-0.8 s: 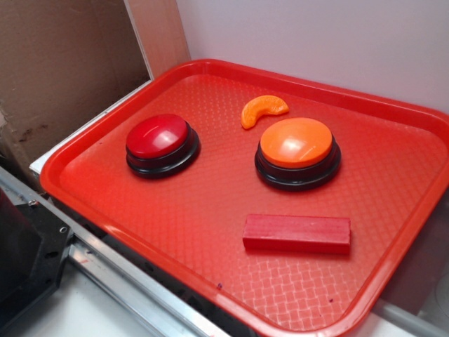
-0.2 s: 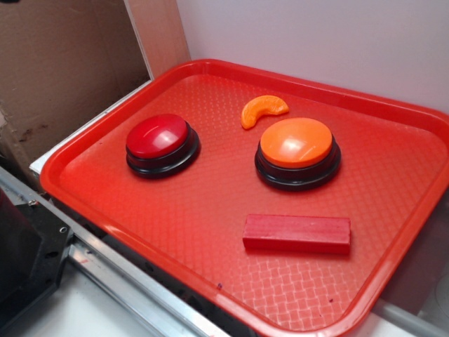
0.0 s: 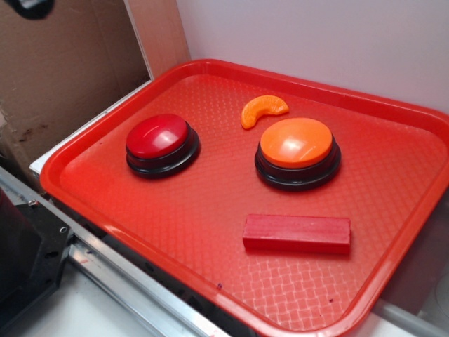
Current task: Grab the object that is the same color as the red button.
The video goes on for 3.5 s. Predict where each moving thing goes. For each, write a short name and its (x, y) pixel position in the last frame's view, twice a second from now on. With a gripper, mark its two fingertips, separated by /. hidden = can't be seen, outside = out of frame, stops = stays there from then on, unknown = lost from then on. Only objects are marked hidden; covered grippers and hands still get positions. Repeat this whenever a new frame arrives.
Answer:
red rectangular block: (297, 234) (297, 234) (297, 234) (297, 234) (297, 234) (290, 235) (255, 207) (201, 149)
robot's right gripper: outside/(52, 14) (161, 16)/(154, 61) (254, 100)/(241, 154) (299, 167)/(286, 221) (325, 218)/(309, 272) (344, 231)/(332, 274) (309, 210)/(303, 250) (216, 109)/(227, 141)

